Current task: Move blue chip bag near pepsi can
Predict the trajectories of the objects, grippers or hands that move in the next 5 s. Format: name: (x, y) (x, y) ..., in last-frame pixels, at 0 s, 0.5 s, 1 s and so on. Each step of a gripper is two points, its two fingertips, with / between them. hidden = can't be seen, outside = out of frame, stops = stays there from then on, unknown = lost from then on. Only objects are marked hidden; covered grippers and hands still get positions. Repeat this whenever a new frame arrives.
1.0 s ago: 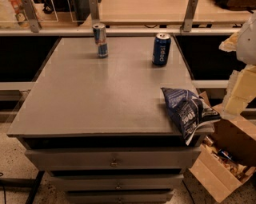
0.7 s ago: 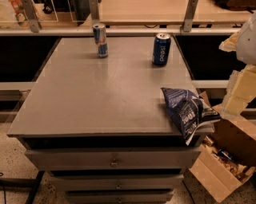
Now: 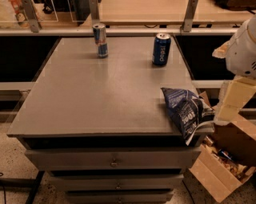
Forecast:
blue chip bag: (188, 112) (188, 112) (188, 112) (188, 114) (190, 117) (186, 111) (178, 100) (172, 87) (174, 78) (176, 72) (177, 69)
robot gripper with yellow fingers: (213, 55)/(219, 123) (203, 66)/(211, 131) (195, 83)/(200, 130) (191, 98)/(193, 125) (192, 104)/(192, 119) (188, 102)/(188, 114) (180, 92)/(179, 102) (173, 80)/(173, 89) (174, 71)/(174, 80) (175, 65)/(175, 74) (177, 63)/(177, 71)

